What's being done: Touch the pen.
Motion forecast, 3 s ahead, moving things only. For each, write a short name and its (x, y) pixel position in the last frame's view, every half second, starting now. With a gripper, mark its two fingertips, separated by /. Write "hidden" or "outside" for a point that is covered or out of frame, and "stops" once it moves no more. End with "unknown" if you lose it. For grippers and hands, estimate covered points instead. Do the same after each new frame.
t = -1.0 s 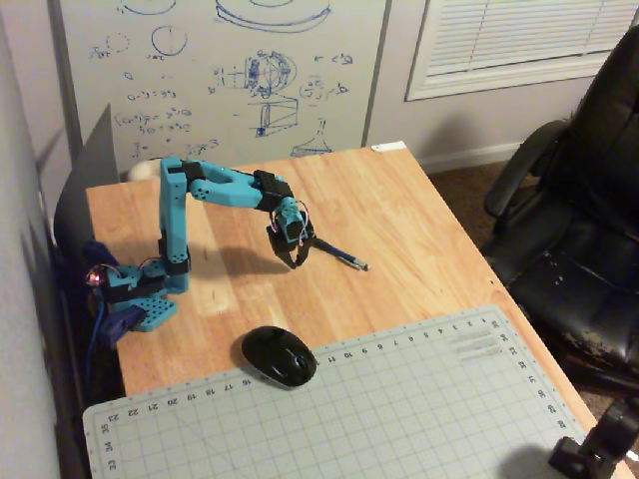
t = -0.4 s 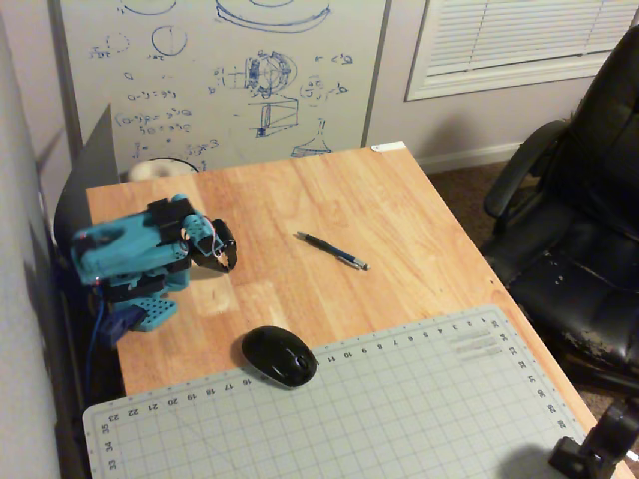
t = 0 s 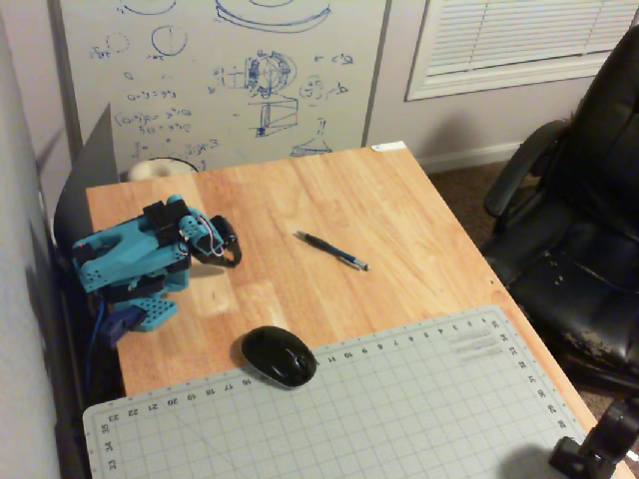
black two-finger gripper: (234, 267)/(238, 262) (273, 237)/(277, 233) (313, 227)/(318, 223) (319, 231)/(323, 227) (323, 235)/(327, 231) stops

